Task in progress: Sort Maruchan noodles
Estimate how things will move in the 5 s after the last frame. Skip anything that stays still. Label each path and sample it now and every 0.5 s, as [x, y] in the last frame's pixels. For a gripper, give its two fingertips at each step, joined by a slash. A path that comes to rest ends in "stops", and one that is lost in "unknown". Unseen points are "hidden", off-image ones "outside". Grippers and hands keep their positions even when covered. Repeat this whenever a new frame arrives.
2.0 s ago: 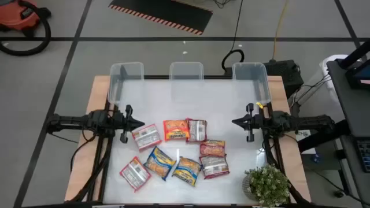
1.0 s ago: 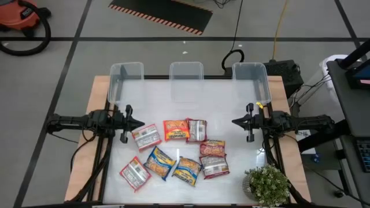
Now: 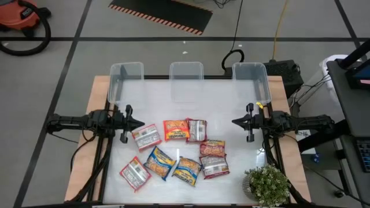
robot's left gripper: [145, 125]/[145, 125] [145, 125]/[145, 125] [145, 125]/[145, 125] [145, 125]/[145, 125] [145, 125]/[145, 125] [144, 122]/[144, 122] [138, 115]/[138, 115] [132, 103]/[132, 103] [142, 108]/[142, 108] [149, 114]/[149, 114] [150, 124]/[150, 124]
robot's right gripper: [231, 123]/[231, 123] [231, 123]/[231, 123] [231, 123]/[231, 123] [231, 123]/[231, 123] [231, 123]/[231, 123] [231, 123]/[231, 123] [231, 123]/[231, 123] [231, 123]/[231, 123] [231, 122]/[231, 122] [234, 112]/[234, 112] [223, 109]/[223, 109]

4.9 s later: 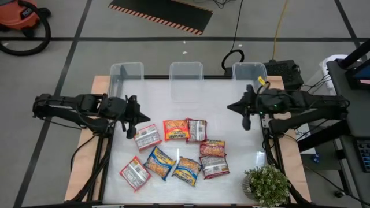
red-orange Maruchan noodle packet: [147, 137] [147, 137] [147, 137] [147, 137] [147, 137] [149, 136] [152, 136] [160, 129] [172, 115] [179, 108] [181, 107]
robot's left gripper: [150, 120]/[150, 120] [148, 134]/[148, 134] [139, 135]/[139, 140] [133, 134]/[134, 142] [132, 131]/[133, 140] [138, 134]/[138, 139] [142, 134]/[142, 134] [152, 121]/[152, 121] [163, 104]/[163, 104] [170, 95]/[170, 96] [171, 96]/[171, 96]
robot's right gripper: [227, 107]/[227, 107] [215, 118]/[215, 118] [209, 134]/[209, 134] [209, 140]/[209, 140] [208, 140]/[208, 140] [208, 140]/[208, 140] [207, 139]/[207, 139] [203, 128]/[204, 127] [197, 114]/[200, 107] [189, 118]/[192, 108] [188, 115]/[190, 106]

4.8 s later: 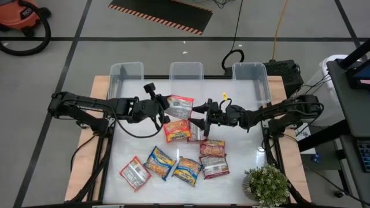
red-orange Maruchan noodle packet: [179, 107] [184, 108] [188, 109] [189, 109] [196, 104] [217, 82] [233, 72] [243, 75] [245, 81] [245, 87] [245, 93]
robot's left gripper: [171, 96]/[171, 96] [173, 96]/[173, 96] [179, 98]/[179, 98] [179, 99]/[179, 100] [169, 100]/[172, 107] [165, 100]/[168, 107] [165, 101]/[168, 108] [167, 101]/[170, 108] [169, 100]/[171, 108] [169, 100]/[171, 108] [169, 105]/[171, 112]
robot's right gripper: [188, 118]/[190, 108] [188, 112]/[190, 104] [188, 110]/[190, 103] [189, 109]/[190, 105] [196, 108]/[197, 103] [219, 86]/[222, 82] [238, 74]/[241, 70] [245, 80]/[247, 76] [248, 83]/[249, 77] [249, 84]/[251, 77] [250, 83]/[254, 75]

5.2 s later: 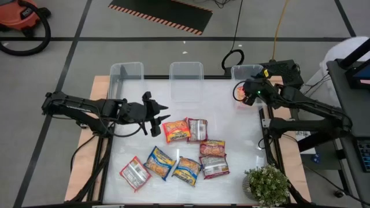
red-orange Maruchan noodle packet: [176, 131] [176, 131] [176, 131] [176, 131] [176, 131] [176, 130] [177, 130] [177, 129] [178, 127] [178, 127] [180, 123]
robot's left gripper: [168, 108]/[170, 115] [163, 124]/[165, 130] [161, 132]/[162, 139] [164, 140]/[165, 147] [166, 139]/[169, 150] [165, 138]/[169, 147] [167, 134]/[172, 143] [170, 137]/[171, 139] [170, 136]/[171, 137] [171, 133]/[171, 133] [174, 127]/[174, 127]
robot's right gripper: [245, 84]/[250, 76] [223, 102]/[227, 93] [202, 127]/[203, 118] [196, 137]/[197, 127] [196, 138]/[197, 128] [197, 138]/[197, 129] [198, 138]/[198, 129] [198, 138]/[199, 129] [198, 138]/[199, 129] [199, 137]/[200, 128] [199, 131]/[201, 122]

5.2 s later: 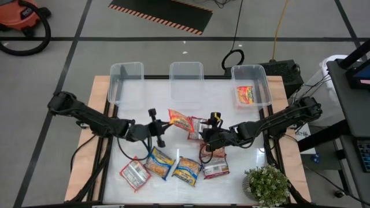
red-orange Maruchan noodle packet: [181, 121] [183, 114] [186, 117] [187, 120] [187, 120] [196, 108] [215, 84] [232, 68] [239, 72] [244, 79] [244, 87]
robot's left gripper: [174, 123]/[174, 123] [175, 116]/[175, 116] [177, 117]/[177, 117] [178, 121]/[178, 121] [178, 122]/[178, 122] [165, 103]/[169, 112] [160, 98]/[164, 105] [162, 96]/[165, 104] [162, 97]/[166, 105] stops
robot's right gripper: [199, 131]/[200, 122] [193, 129]/[196, 118] [189, 125]/[194, 113] [189, 125]/[193, 115] [190, 123]/[192, 118] [197, 113]/[200, 109] [220, 83]/[224, 79] [234, 70]/[237, 66] [242, 77]/[244, 73] [246, 83]/[248, 79] [247, 87]/[249, 82]

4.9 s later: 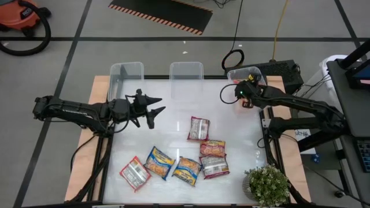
red-orange Maruchan noodle packet: [245, 99] [246, 99] [246, 99] [246, 99] [245, 99] [244, 96] [242, 94] stops
robot's left gripper: [162, 99]/[166, 107] [162, 99]/[166, 107] [163, 101]/[166, 108] [163, 101]/[166, 109] [163, 104]/[166, 112] [159, 118]/[161, 125] [156, 131]/[157, 139] [142, 140]/[143, 147] [132, 157]/[134, 164] [119, 168]/[120, 175] [119, 170]/[120, 178]
robot's right gripper: [247, 87]/[248, 83] [246, 89]/[248, 83] [250, 89]/[252, 82] [242, 95]/[245, 89] [241, 117]/[242, 114] [243, 109]/[243, 109] [233, 103]/[233, 102] [214, 112]/[214, 111] [214, 120]/[214, 120] stops

